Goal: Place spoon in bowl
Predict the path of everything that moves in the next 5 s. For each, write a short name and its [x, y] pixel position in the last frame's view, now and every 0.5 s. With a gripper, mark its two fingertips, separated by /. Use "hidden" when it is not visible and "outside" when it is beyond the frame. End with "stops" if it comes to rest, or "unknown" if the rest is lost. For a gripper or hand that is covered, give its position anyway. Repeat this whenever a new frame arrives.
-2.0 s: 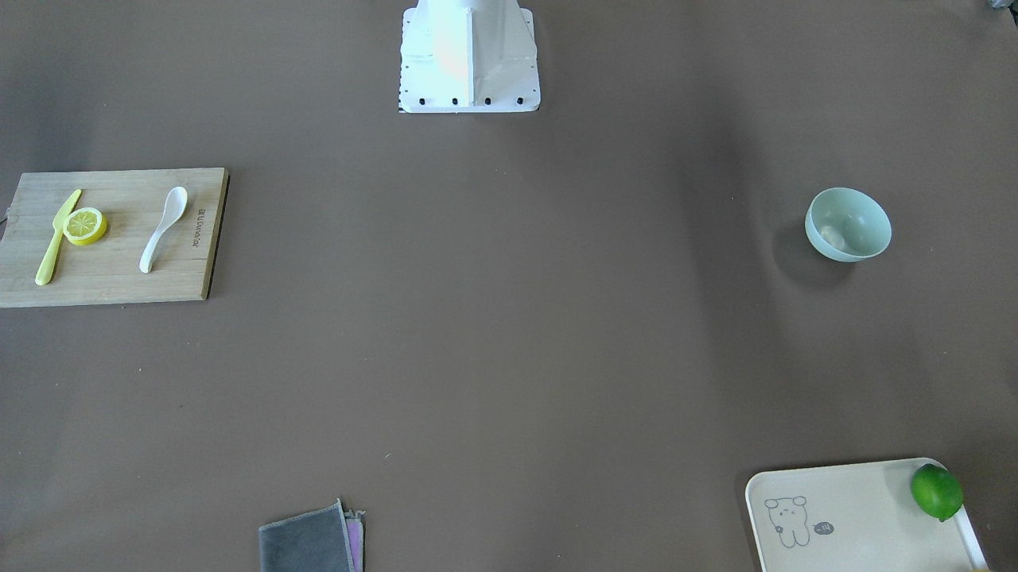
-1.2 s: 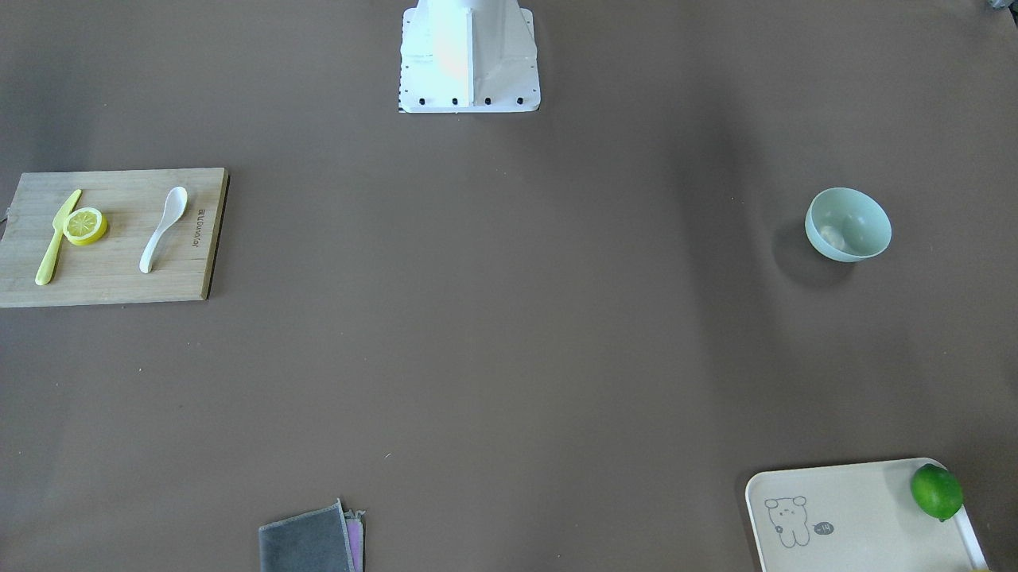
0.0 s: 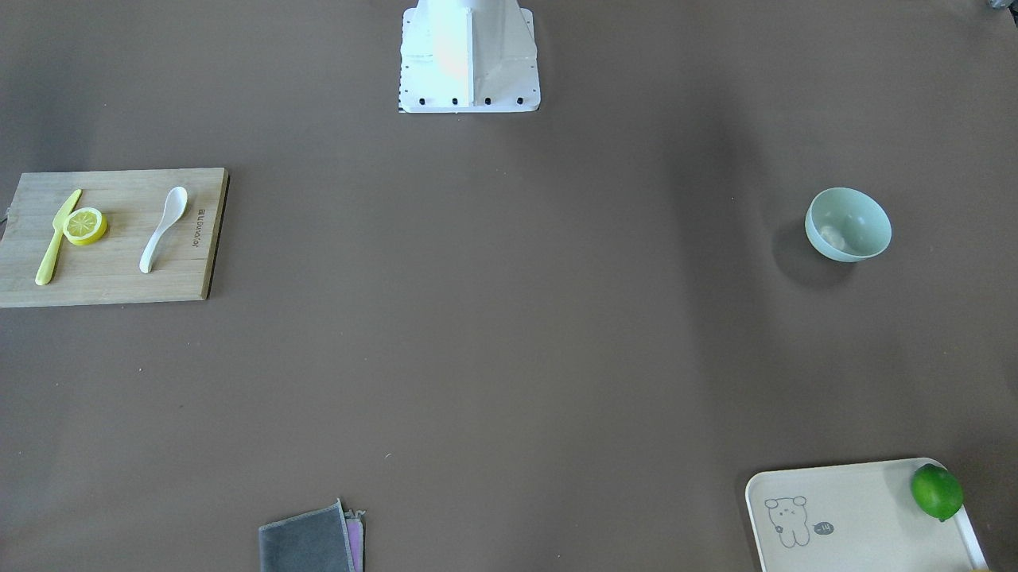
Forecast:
pale green bowl: [848, 224] [848, 224] [848, 224] [848, 224] [848, 224] [848, 224] [848, 224] [848, 224] [841, 224] [832, 223] [817, 223]
robot's left gripper: outside outside outside outside/[1008, 195] [975, 219]/[920, 215] [947, 234]/[899, 228] [920, 238]/[878, 231] [902, 236]/[876, 231] [897, 237]/[875, 232] [883, 236]/[881, 236] [845, 233]/[844, 233]

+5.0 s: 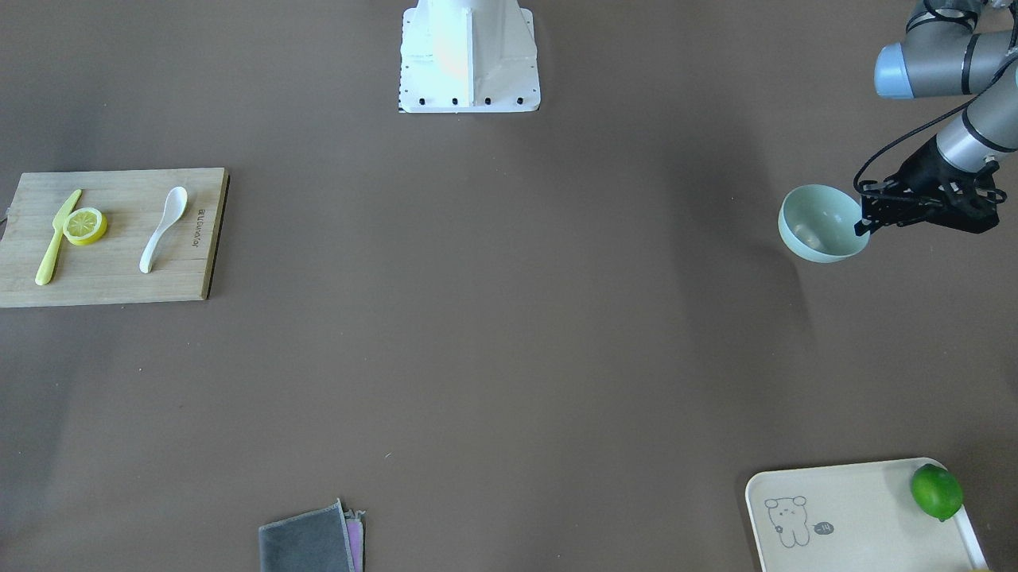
pale green bowl: [824, 222] [711, 229] [602, 233] [527, 218] [479, 210] [469, 213] [471, 216] stops
white spoon: [164, 226] [164, 226] [164, 226] [164, 226] [164, 226] [164, 225] [163, 224] [163, 222] [244, 219] [323, 216] [391, 219]
robot's left gripper: [849, 233]/[848, 232] [757, 245]/[755, 244] [643, 236]/[641, 236] [555, 218]/[553, 218] [518, 210]/[516, 210] [511, 211]/[509, 211] [512, 210]/[507, 210] [533, 205]/[486, 205] [572, 185]/[519, 182] [662, 197]/[607, 189] [732, 211]/[675, 202]
robot's right gripper: outside [84, 208]/[23, 211] [122, 212]/[64, 213] [153, 227]/[99, 221] [170, 242]/[119, 236] [184, 250]/[142, 246] [171, 248]/[160, 247] [168, 245]/[164, 244] [221, 246]/[216, 246] [357, 236]/[353, 236] [442, 238]/[438, 238]

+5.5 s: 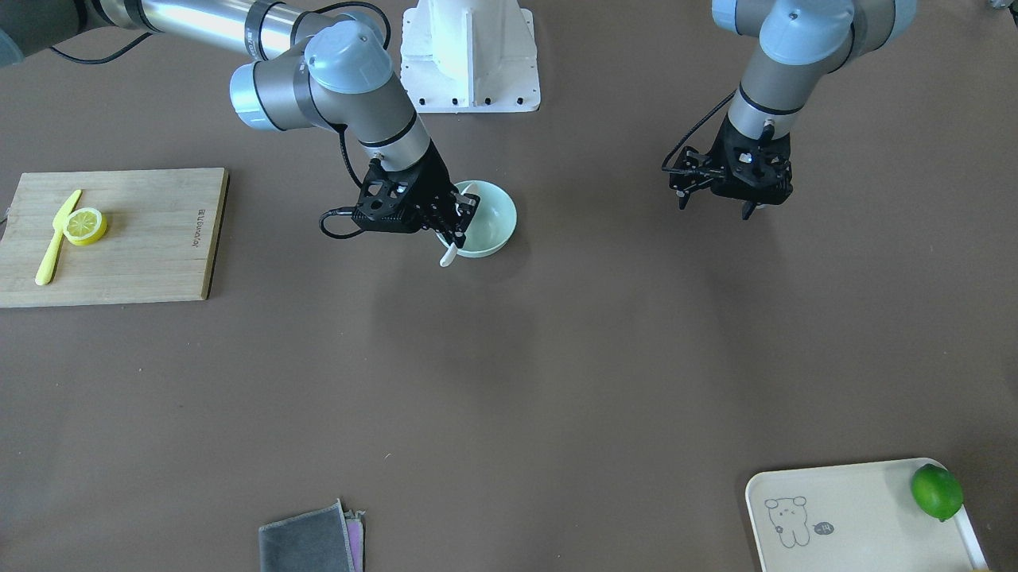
robot's left gripper: [745, 218]/[687, 208] [750, 223]/[692, 214] [781, 224]/[722, 213] [889, 213]/[826, 198] [971, 186]/[909, 172] outside/[978, 168] outside outside outside outside outside
robot's right gripper: [467, 248]/[463, 248] [465, 256]/[435, 253] [356, 240]/[303, 241] [148, 233]/[90, 242] outside outside outside outside outside outside outside

